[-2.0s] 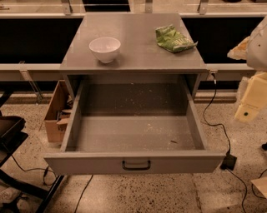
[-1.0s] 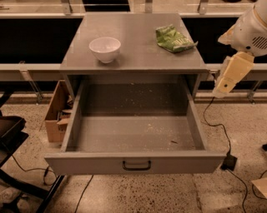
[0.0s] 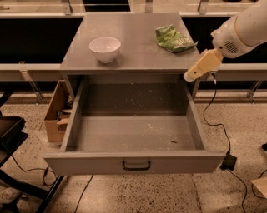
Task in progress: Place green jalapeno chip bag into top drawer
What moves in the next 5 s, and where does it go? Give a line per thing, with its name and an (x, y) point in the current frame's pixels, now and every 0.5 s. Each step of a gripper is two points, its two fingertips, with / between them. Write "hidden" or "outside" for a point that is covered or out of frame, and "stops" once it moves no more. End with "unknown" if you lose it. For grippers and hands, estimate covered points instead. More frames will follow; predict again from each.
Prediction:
green jalapeno chip bag: (174, 40) (174, 40) (174, 40) (174, 40) (174, 40) (174, 40) (174, 40) (172, 39) (171, 38) (170, 34) (170, 30)
robot gripper with yellow fingers: (187, 79)/(188, 72) (184, 76)/(185, 69) (174, 59)/(176, 53) (171, 39)/(173, 34) (172, 25)/(173, 21) (171, 27)/(172, 23) (169, 33)/(170, 28) (166, 38)/(167, 33) (162, 44)/(164, 38) (165, 39)/(165, 34) (168, 34)/(167, 30)

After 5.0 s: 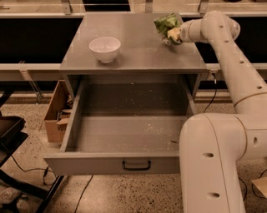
green jalapeno chip bag: (170, 30) (171, 20) (175, 23) (181, 32) (187, 42) (175, 82) (165, 106) (166, 111) (168, 120) (170, 129) (171, 131)
robot gripper with yellow fingers: (168, 34)/(167, 30) (170, 26)/(169, 22) (175, 29)/(174, 25) (181, 39)/(180, 34) (187, 48)/(186, 43) (176, 87)/(175, 82) (166, 111)/(166, 106) (167, 114)/(166, 109) (167, 118)/(166, 111) (168, 121)/(167, 113) (169, 118)/(168, 111)

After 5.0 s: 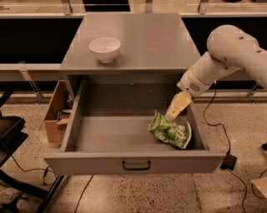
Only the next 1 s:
robot gripper with yellow fingers: (169, 118)/(168, 111) (186, 102)/(185, 96) (210, 86)/(208, 80)

